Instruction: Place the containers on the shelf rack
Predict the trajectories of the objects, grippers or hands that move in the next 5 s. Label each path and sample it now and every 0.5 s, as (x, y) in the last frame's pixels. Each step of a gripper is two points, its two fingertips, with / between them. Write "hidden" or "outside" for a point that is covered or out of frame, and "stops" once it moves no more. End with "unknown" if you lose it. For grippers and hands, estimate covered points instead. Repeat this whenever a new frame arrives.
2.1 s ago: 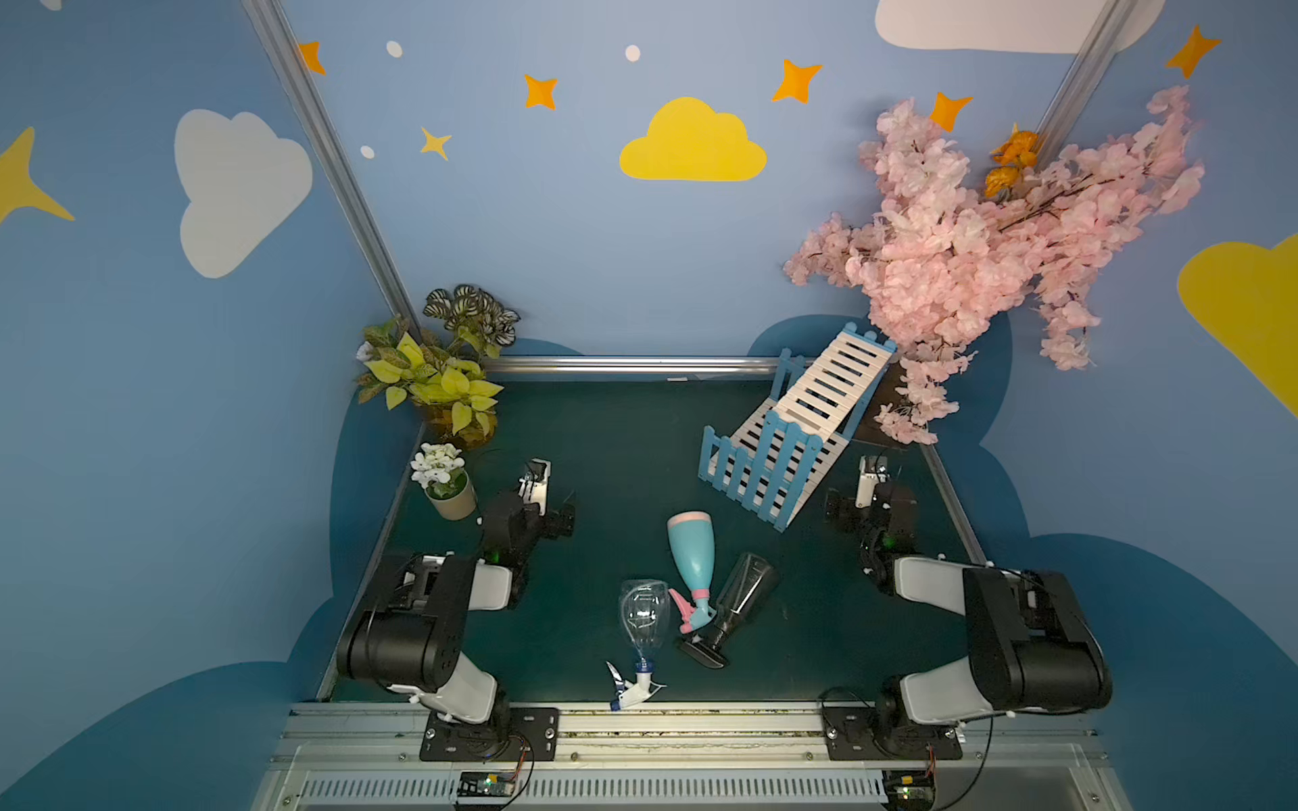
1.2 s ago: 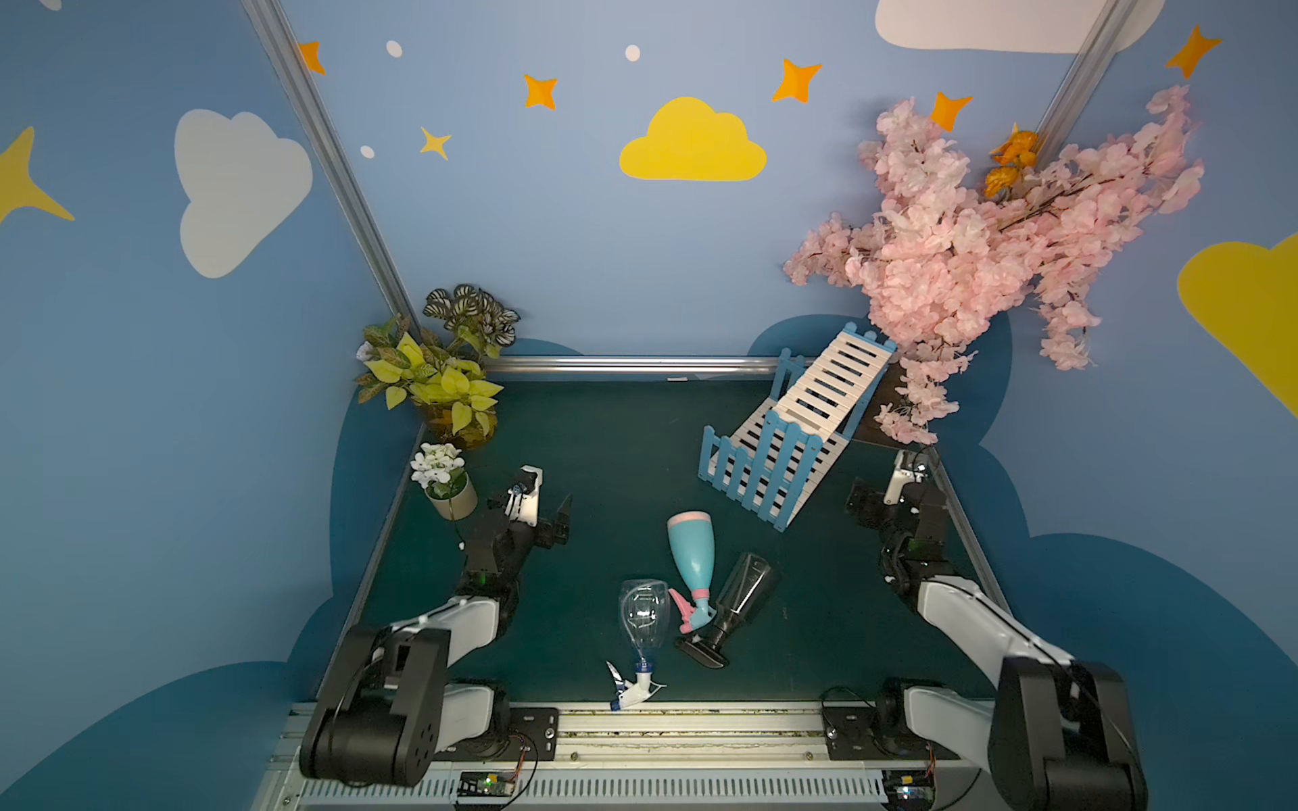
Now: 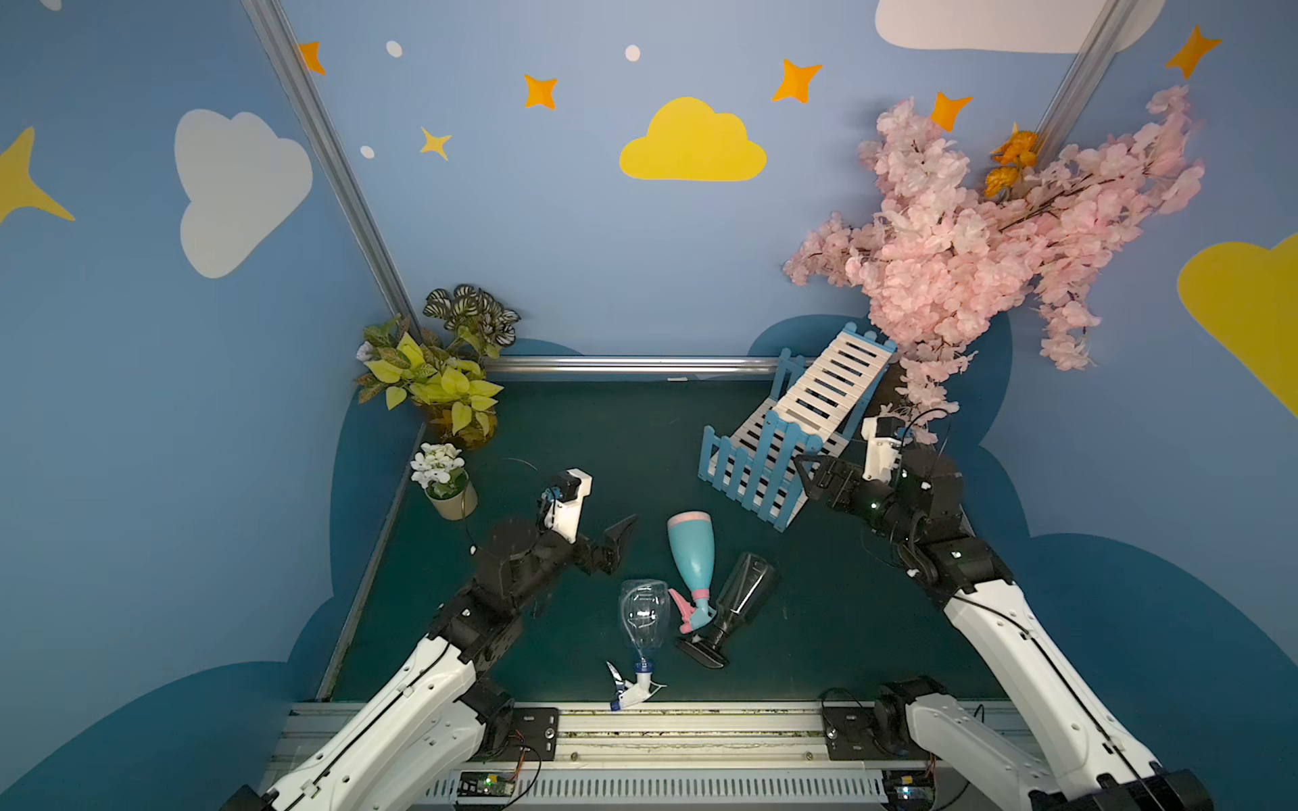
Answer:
blue and white slatted shelf rack: (797, 428) (789, 427) (778, 425) (760, 422) (734, 428) (706, 436) (696, 439) stops
left gripper: (637, 517)/(629, 515) (637, 517)/(629, 515) (635, 518)/(627, 516) (631, 519)/(623, 517) (631, 523)/(623, 521) (619, 527)/(610, 525) (617, 529)/(609, 527) (626, 554)/(592, 539) (640, 618)/(611, 595) (645, 634)/(618, 610) (647, 637)/(621, 612)
right gripper: (793, 460)/(811, 452) (759, 456)/(772, 451) (725, 454)/(735, 450) (694, 454)/(702, 448) (641, 464)/(649, 458) (602, 462)/(613, 456) (599, 466)/(616, 458) (649, 513)/(667, 504) (660, 658)/(663, 620) (648, 687)/(650, 647) (635, 681)/(639, 647)

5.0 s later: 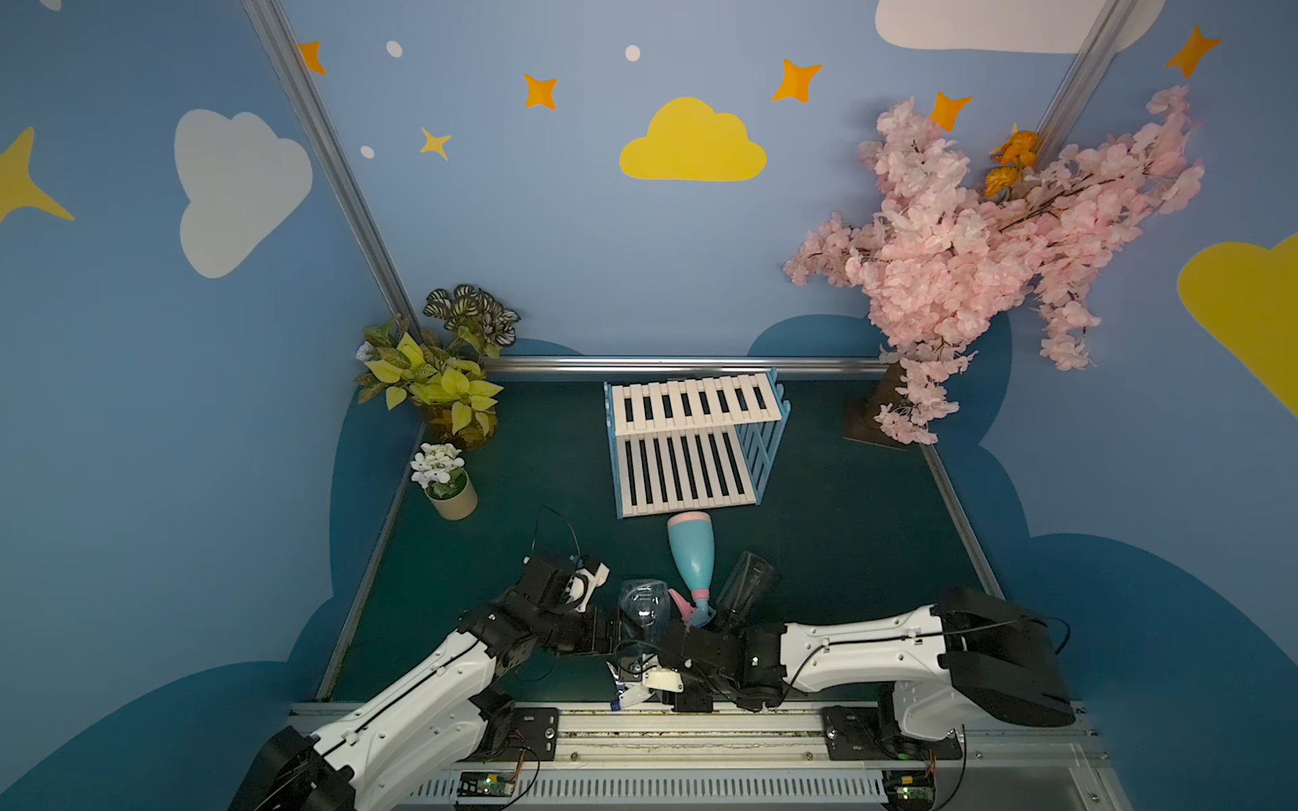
clear spray bottle with white and blue nozzle: (641, 635) (641, 635) (639, 615) (654, 562) (672, 545) (669, 592) (669, 610) (665, 610) (655, 594) (653, 524) (658, 418)
left gripper: (647, 637)/(621, 612) (647, 637)/(621, 612) (642, 622)/(613, 597) (634, 573)/(591, 533) (645, 617)/(612, 533) (649, 644)/(651, 573) (662, 644)/(667, 606) (660, 627)/(663, 607) (653, 598)/(653, 580) (651, 514)/(643, 500) (655, 398)/(645, 387)
right gripper: (635, 681)/(639, 647) (629, 673)/(643, 651) (630, 649)/(644, 639) (647, 592)/(659, 577) (672, 571)/(678, 557) (684, 621)/(687, 606) (688, 640)/(690, 619) (696, 623)/(700, 598) (716, 568)/(722, 551) (755, 544)/(773, 529) (771, 547)/(805, 527)

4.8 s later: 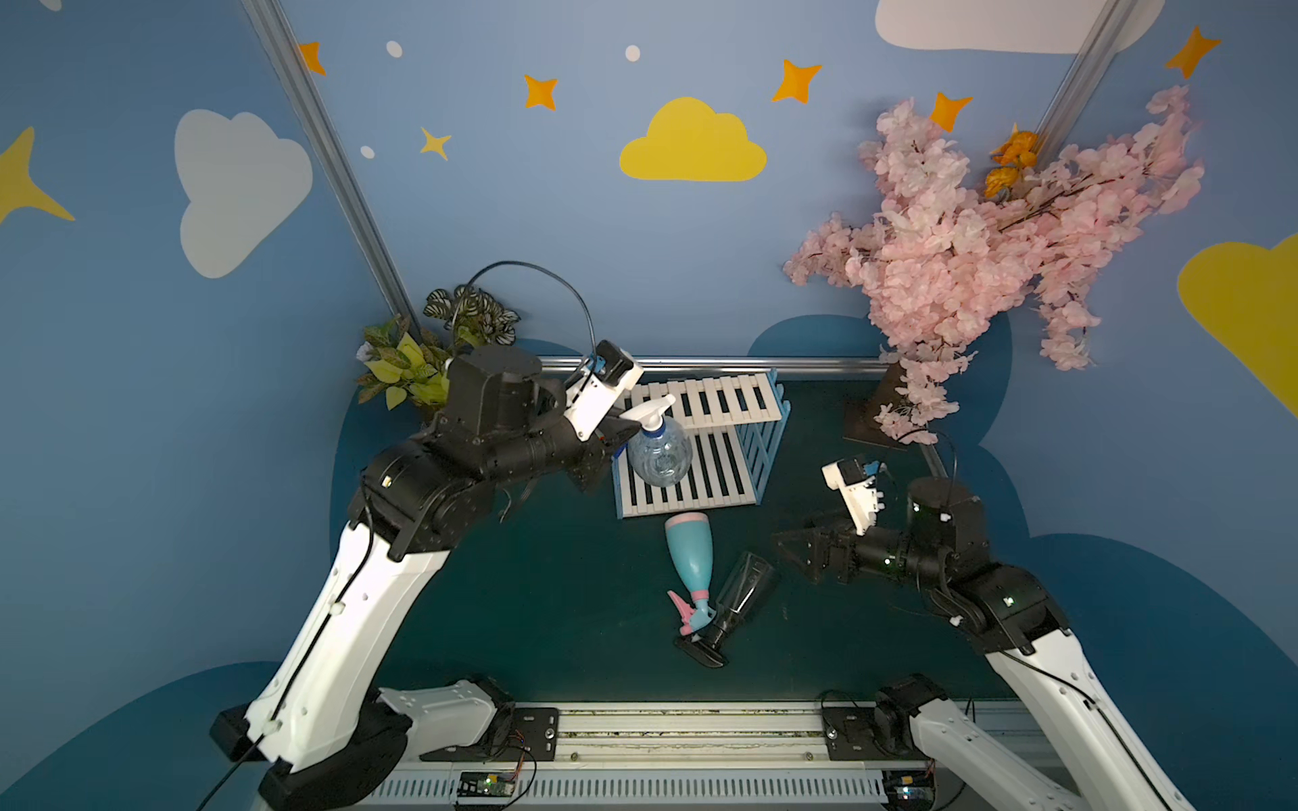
clear spray bottle with white and blue nozzle: (657, 446) (659, 375) stops
left gripper: (653, 430)/(643, 418) (659, 351)/(649, 341) (659, 351)/(648, 340) (659, 351)/(647, 339) (663, 352)/(642, 337) (658, 368)/(624, 335) (623, 474)/(561, 437) (634, 610)/(602, 553) (686, 645)/(668, 602) (714, 623)/(686, 605) (717, 615)/(695, 604)
right gripper: (771, 539)/(803, 519) (771, 558)/(807, 539) (768, 565)/(804, 549) (765, 572)/(800, 558) (765, 577)/(799, 563) (765, 578)/(799, 564) (750, 587)/(780, 569) (734, 597)/(762, 575) (738, 600)/(766, 580) stops

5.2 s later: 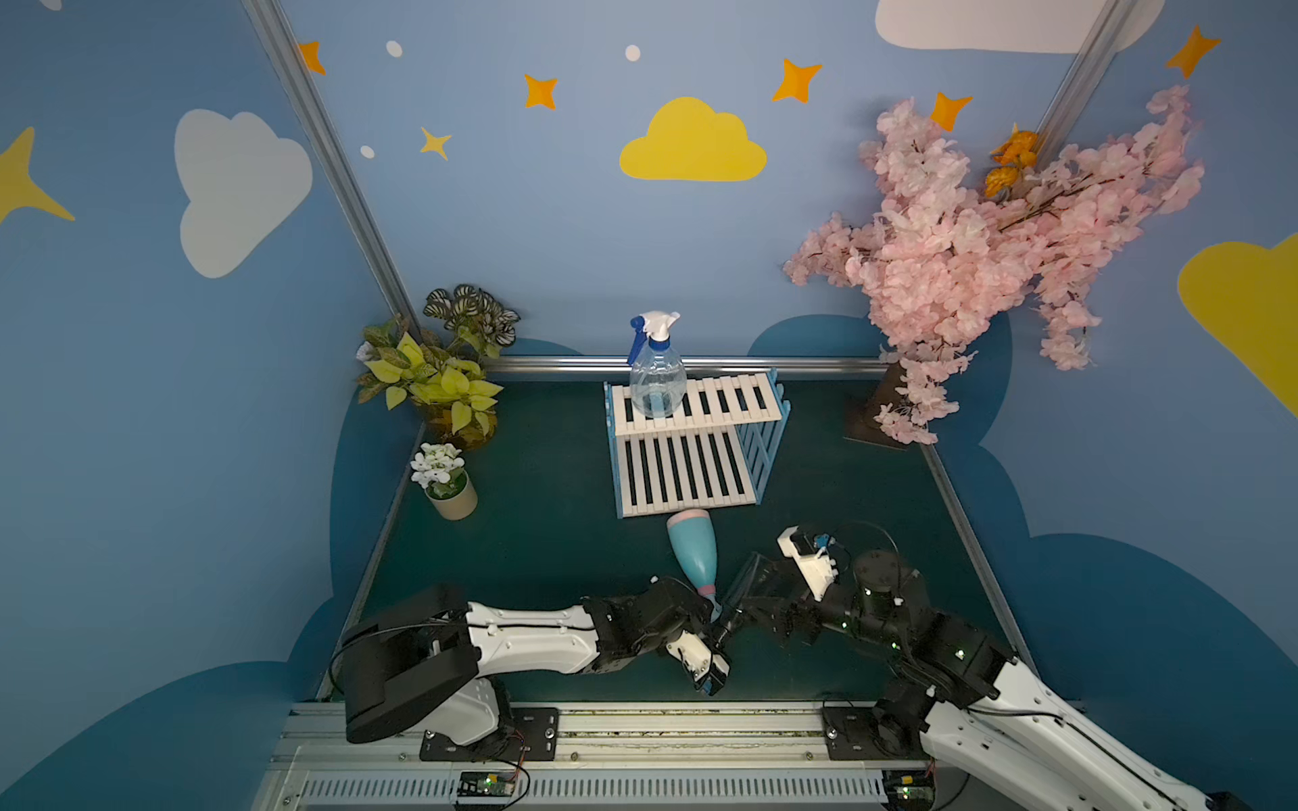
teal and pink spray bottle: (696, 562) (689, 549) (681, 521) (681, 553) (687, 589) (692, 602) (699, 610) (713, 575) (730, 455) (735, 365) (741, 350)
left gripper: (716, 612)/(700, 604) (717, 593)/(704, 585) (720, 560)/(709, 548) (689, 537)/(683, 525) (679, 553)/(675, 541) (677, 568)/(673, 541) (673, 580)/(669, 531) (649, 558)/(628, 505) (629, 540)/(608, 516) (621, 540)/(613, 536) (621, 541)/(613, 537)
right gripper: (740, 602)/(771, 582) (743, 600)/(774, 578) (744, 597)/(776, 569) (738, 584)/(766, 535) (702, 570)/(716, 530) (687, 564)/(696, 537) (689, 561)/(696, 543) (715, 528)/(721, 518) (740, 417)/(751, 407) (746, 326)/(760, 319) (750, 306)/(766, 300)

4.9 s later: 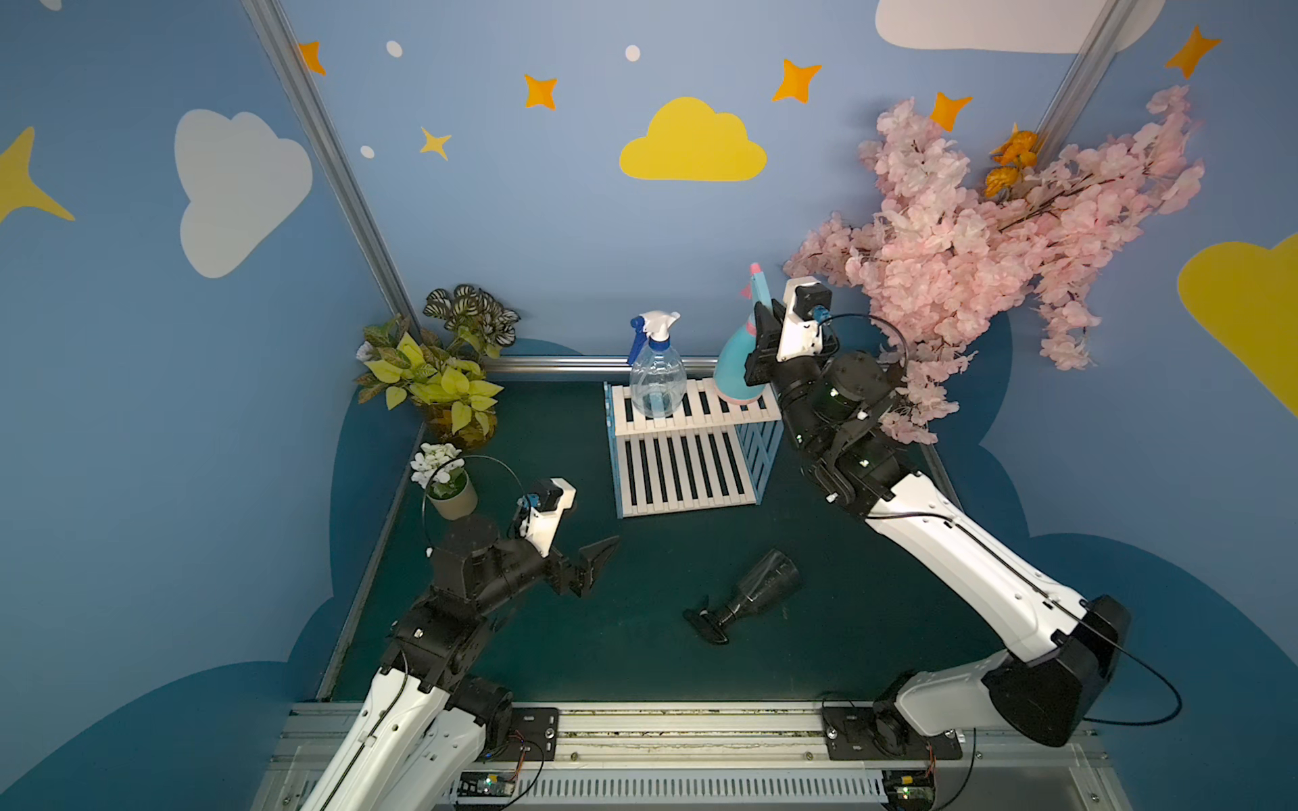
left gripper: (621, 541)/(613, 537) (621, 541)/(613, 537) (621, 541)/(613, 537) (621, 541)/(613, 537) (630, 551)/(622, 548) (675, 626)/(668, 594) (719, 683)/(707, 614) (739, 658)/(711, 607) (729, 632)/(709, 605) (718, 617)/(705, 601) (709, 612)/(701, 597)
right gripper: (755, 304)/(771, 298) (738, 310)/(752, 304) (734, 311)/(754, 305) (724, 316)/(761, 307) (740, 336)/(795, 324) (795, 435)/(845, 426) (776, 531)/(808, 529) (775, 545)/(801, 544) (770, 547)/(794, 547) (769, 547)/(793, 547) (750, 570)/(771, 556)

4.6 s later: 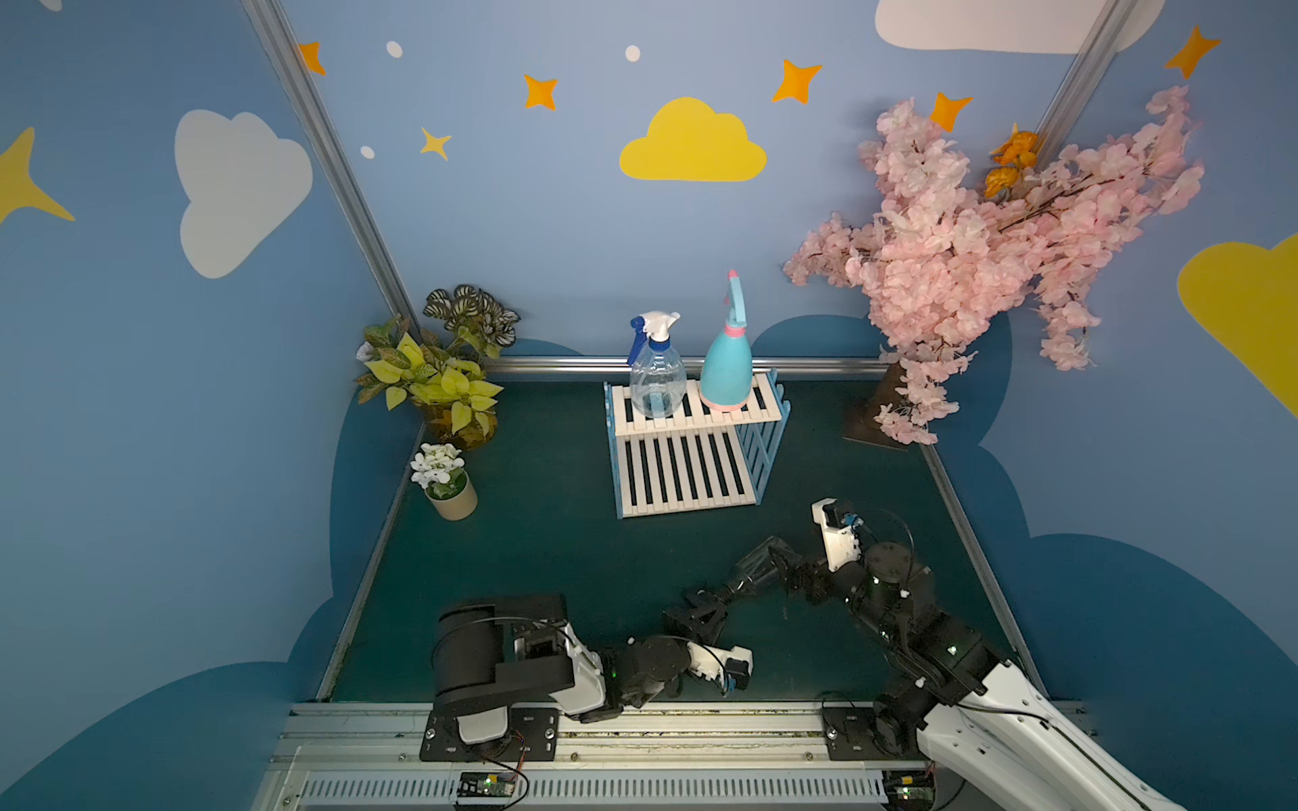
smoky black spray bottle: (744, 580) (735, 586) (726, 592) (715, 602) (704, 616) (699, 619) (696, 620) (706, 614) (712, 610) (703, 620) (693, 631)
left gripper: (716, 614)/(704, 600) (707, 612)/(700, 596) (699, 609)/(697, 592) (690, 610)/(690, 592) (679, 614)/(679, 595) (673, 622)/(672, 588) (667, 631)/(665, 578) (664, 615)/(655, 560) (663, 603)/(650, 549) (673, 605)/(664, 570) (683, 608)/(679, 590)
right gripper: (769, 547)/(793, 547) (746, 575)/(765, 558) (723, 603)/(737, 569) (707, 624)/(718, 584) (696, 641)/(704, 601) (689, 646)/(697, 607) (684, 647)/(692, 610) (697, 643)/(705, 606) (708, 639)/(716, 600) (710, 629)/(714, 587) (711, 618)/(712, 574)

